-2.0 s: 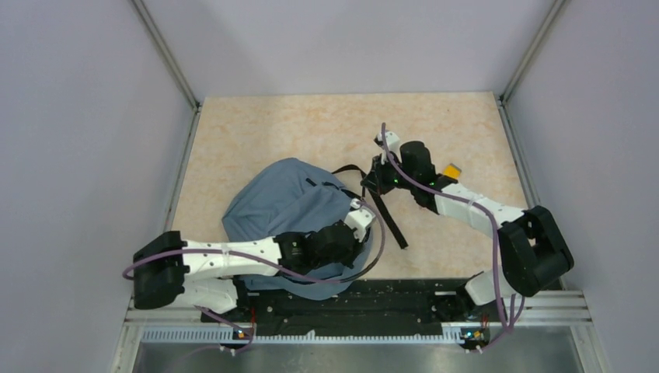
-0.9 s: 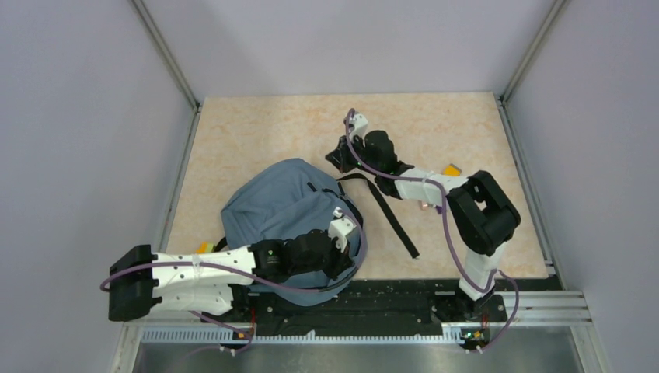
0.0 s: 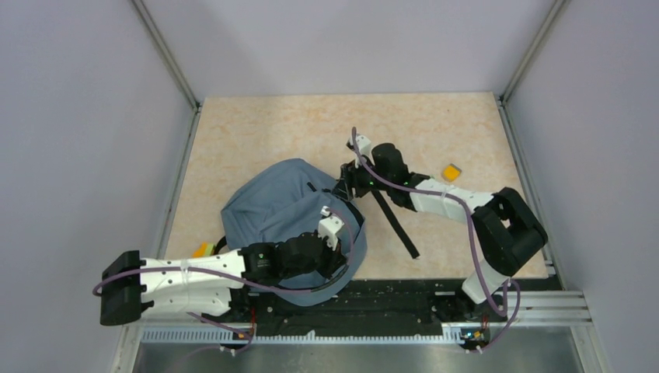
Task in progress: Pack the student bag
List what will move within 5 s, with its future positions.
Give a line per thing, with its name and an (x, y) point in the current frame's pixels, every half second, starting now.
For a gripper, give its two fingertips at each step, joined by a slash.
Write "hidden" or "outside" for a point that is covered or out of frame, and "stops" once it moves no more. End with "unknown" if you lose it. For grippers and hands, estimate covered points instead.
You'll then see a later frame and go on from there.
blue-grey backpack: (293, 227) (293, 227) (291, 227) (288, 228) (305, 229) (322, 228) (323, 228) (323, 228) (322, 225) (317, 216) (318, 213)
robot's left gripper: (347, 260)/(347, 260) (347, 260)/(347, 260) (351, 261)/(351, 261) (353, 255)/(353, 255) (384, 219)/(384, 219) (385, 198)/(402, 206) (336, 192)/(358, 199) (314, 213)/(331, 216) (339, 223)/(339, 223) (371, 207)/(371, 207) (343, 181)/(364, 188)
robot's right gripper: (332, 191)/(342, 184) (338, 192)/(339, 192) (334, 188)/(334, 188) (320, 187)/(320, 187) (346, 149)/(366, 140) (388, 146)/(415, 144) (387, 205)/(407, 202) (383, 220)/(389, 218) (387, 203)/(387, 203) (363, 154)/(363, 154) (346, 143)/(361, 137)

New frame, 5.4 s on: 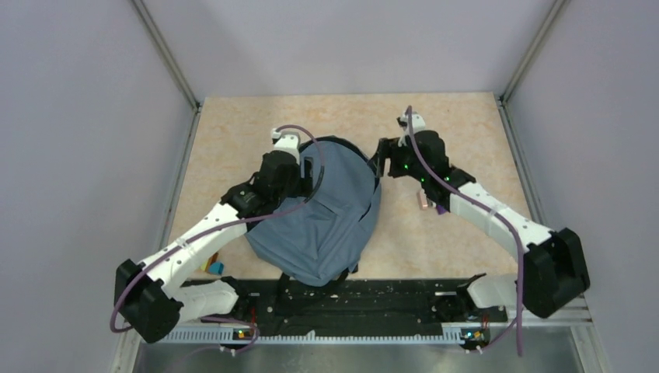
robot's left gripper: (288, 178)/(313, 181) (268, 193)/(293, 195) (264, 192)/(288, 195) (269, 194)/(289, 197) (271, 198)/(283, 198) (278, 200)/(280, 200) (276, 194)/(279, 195) stops
robot's right gripper: (369, 161)/(389, 158) (373, 203)/(392, 202) (369, 200)/(375, 200) (370, 169)/(370, 169) (367, 169)/(372, 169) (366, 169)/(372, 169) (366, 170)/(372, 169) (365, 170)/(371, 169) (365, 170)/(371, 169) (364, 170)/(370, 170) (361, 172)/(378, 169)

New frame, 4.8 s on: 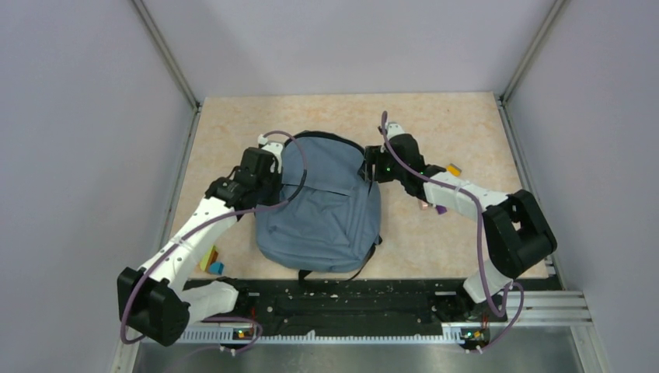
robot's left gripper: (278, 196)/(278, 196) (283, 194)/(283, 194) (307, 197)/(307, 197) (341, 197)/(341, 197) (361, 201)/(361, 201) (341, 198)/(359, 204) (290, 219)/(314, 217) (281, 227)/(304, 220) (282, 226)/(304, 219) (281, 224)/(303, 218) (276, 205)/(300, 203)
robot's right gripper: (359, 171)/(375, 169) (367, 178)/(385, 175) (356, 191)/(372, 188) (354, 193)/(371, 190) (357, 194)/(374, 191) (360, 187)/(381, 179) (332, 187)/(347, 168) (325, 188)/(335, 174) (328, 181)/(339, 168) (324, 194)/(332, 178) (319, 209)/(326, 195)

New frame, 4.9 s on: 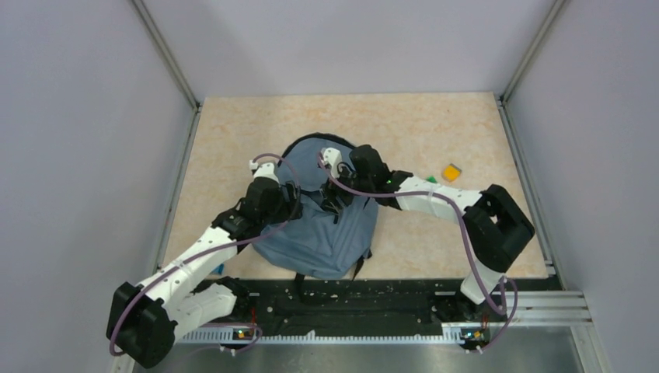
robot's left gripper: (278, 209)/(301, 205) (281, 189)/(307, 186) (289, 203)/(316, 200) (285, 208)/(313, 204) (282, 212)/(304, 209) (296, 207)/(296, 207) (296, 196)/(296, 196) (292, 193)/(292, 193) stops
robot's right gripper: (319, 208)/(326, 192) (319, 211)/(325, 203) (315, 213)/(323, 203) (315, 212)/(323, 203) (315, 211)/(323, 202) (321, 206)/(331, 197) (335, 201)/(357, 185) (407, 184)/(436, 186) (410, 193)/(434, 192) (407, 191)/(425, 190) (412, 196)/(430, 194)

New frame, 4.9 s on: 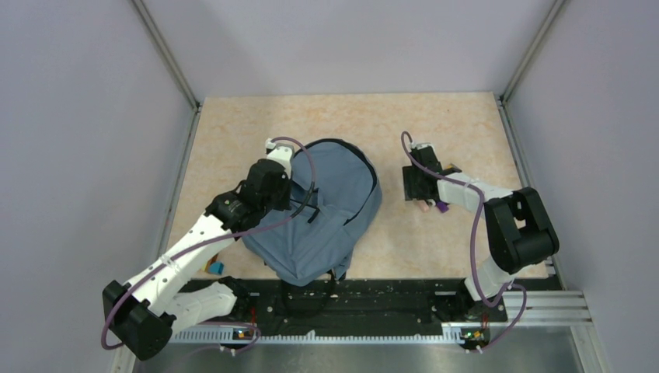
small pink and white stapler: (423, 201) (421, 202) (412, 187) (360, 178) (317, 184) (301, 192) stops
robot's right gripper: (412, 195)/(429, 193) (415, 199)/(425, 198) (412, 185)/(421, 184) (356, 173)/(363, 170) (297, 185)/(302, 181) (293, 198)/(298, 194) (290, 206)/(301, 194) (311, 203)/(326, 187) (408, 186)/(429, 187) (431, 198)/(452, 204) (429, 200)/(448, 205)

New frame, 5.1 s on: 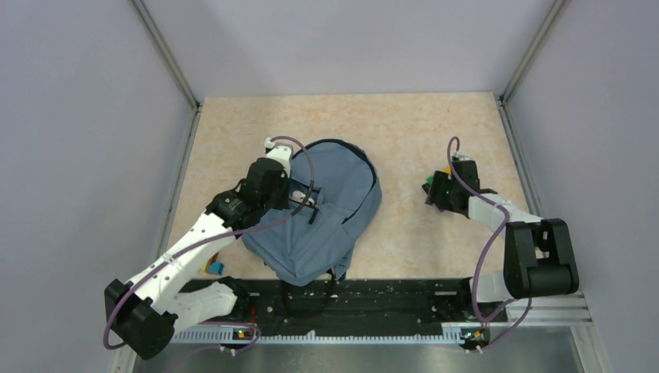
black highlighter with purple cap: (435, 198) (432, 197) (427, 194) (424, 192) (421, 189) (369, 188) (308, 187) (306, 190) (303, 193) stops
robot's right gripper: (428, 200)/(447, 205) (420, 203)/(436, 206) (422, 195)/(434, 197) (426, 195)/(433, 196) (422, 192)/(428, 192) (359, 176)/(364, 175) (304, 184)/(309, 181) (295, 187)/(299, 184) (301, 196)/(305, 193) (299, 202)/(303, 199) (296, 204)/(303, 199)

